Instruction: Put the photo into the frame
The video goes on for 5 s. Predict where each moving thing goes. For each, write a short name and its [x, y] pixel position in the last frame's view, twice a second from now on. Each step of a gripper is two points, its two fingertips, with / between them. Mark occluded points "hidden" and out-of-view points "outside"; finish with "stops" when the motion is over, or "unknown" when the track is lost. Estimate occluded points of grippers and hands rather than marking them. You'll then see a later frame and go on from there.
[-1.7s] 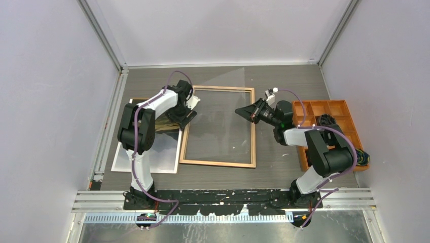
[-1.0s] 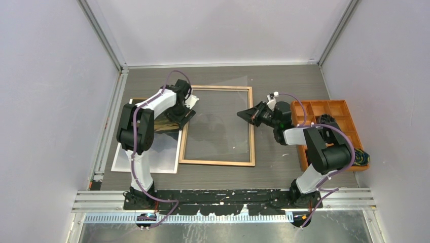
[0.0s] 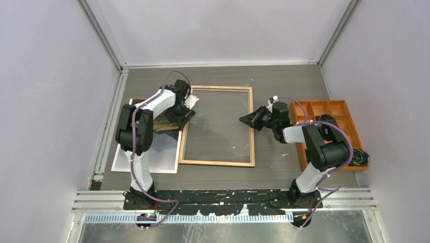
clear glass pane: [219, 125] [220, 125] [220, 122] [220, 117] [219, 110] [217, 120] [216, 124] [217, 124] stops
robot's left gripper: [173, 122]/[182, 129] [174, 123]/[183, 130] [176, 124]/[185, 130] [174, 115]/[183, 119] [162, 101]/[172, 104] [170, 117]/[179, 122] [170, 117]/[178, 123] [170, 116]/[178, 122] [164, 108]/[174, 114] [167, 110]/[177, 115] [169, 112]/[178, 117]
robot's right gripper: [240, 119]/[240, 119] [241, 121]/[241, 121] [240, 116]/[240, 116] [242, 112]/[242, 112] [237, 98]/[237, 98] [230, 115]/[232, 117] [227, 110]/[231, 118] [230, 113]/[230, 113] [237, 116]/[237, 116] [242, 118]/[242, 118] [243, 117]/[243, 117]

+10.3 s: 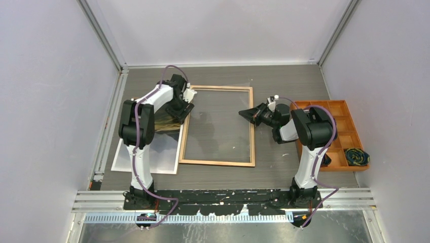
robot's left gripper: [175, 118]/[183, 123] [176, 119]/[184, 124] [177, 120]/[185, 126] [177, 120]/[185, 126] [177, 120]/[185, 126] [177, 120]/[185, 126] [177, 120]/[185, 126] [182, 118]/[189, 124] [191, 117]/[198, 123] [173, 105]/[181, 110] [181, 114]/[189, 121]
robot's right gripper: [239, 112]/[239, 112] [240, 114]/[240, 114] [237, 116]/[238, 118] [233, 115]/[240, 120] [230, 118]/[244, 123] [238, 124]/[255, 126] [242, 116]/[260, 119] [247, 117]/[263, 124] [250, 114]/[266, 121] [249, 112]/[265, 119] [257, 112]/[273, 120]

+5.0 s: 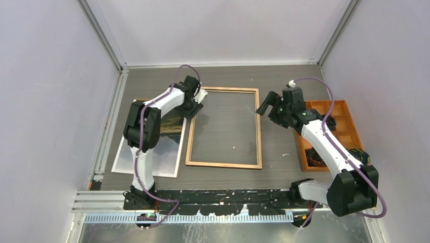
wooden picture frame: [225, 127] [230, 128] [235, 128] stops
clear glass pane: [225, 127] [230, 128] [235, 128] stops
robot's left gripper: [182, 114]/[190, 120] [195, 109]/[203, 116] [122, 107]/[135, 109] [111, 126]/[123, 129] [116, 129]/[127, 132] [131, 129]/[141, 133] [112, 119]/[125, 120] [124, 131]/[132, 130] [125, 133]/[134, 131] [128, 132]/[136, 131] [135, 132]/[142, 131]
robot's right gripper: [258, 112]/[274, 120] [256, 114]/[271, 122] [188, 113]/[204, 117] [180, 120]/[194, 124] [181, 117]/[194, 120] [180, 113]/[193, 117] [180, 112]/[191, 116] [182, 113]/[193, 117] stops

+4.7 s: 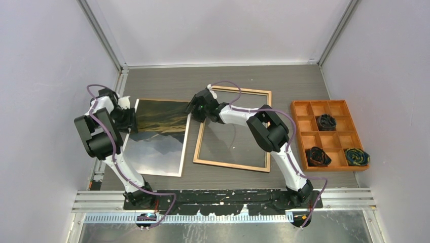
landscape photo: [157, 137] [157, 137] [157, 137] [157, 137] [158, 137] [160, 138] [162, 138] [164, 138] [166, 138] [170, 133] [215, 104]
robot's left gripper: [130, 132]/[138, 131] [132, 133]/[140, 131] [121, 135]/[131, 133] [125, 136]/[133, 134] [128, 136]/[134, 135] [130, 137]/[134, 136] [131, 137]/[132, 137] [133, 133]/[133, 133] [136, 132]/[136, 132] [136, 134]/[138, 133] [128, 128]/[134, 127]
robot's right gripper: [183, 113]/[191, 118] [184, 114]/[191, 119] [184, 115]/[192, 119] [185, 115]/[192, 120] [185, 115]/[192, 120] [188, 117]/[194, 120] [188, 118]/[194, 120] [188, 118]/[194, 121] [187, 120]/[192, 124] [189, 120]/[189, 120] [218, 84]/[218, 84]

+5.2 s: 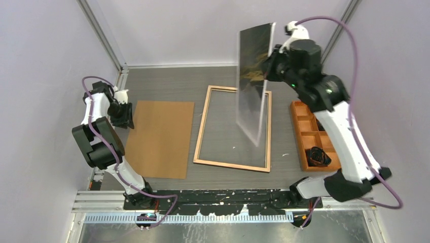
landscape photo: [253, 82] [277, 119] [242, 129] [239, 130] [237, 131] [238, 132] stops
robot's right gripper: [261, 66]/[261, 66] [243, 91]/[243, 91] [228, 99]/[228, 99] [232, 98]/[232, 98] [231, 105]/[231, 105] [223, 104]/[223, 104] [230, 109]/[230, 109] [233, 106]/[233, 106] [234, 108]/[234, 108] [235, 110]/[237, 110] [224, 110]/[242, 113]

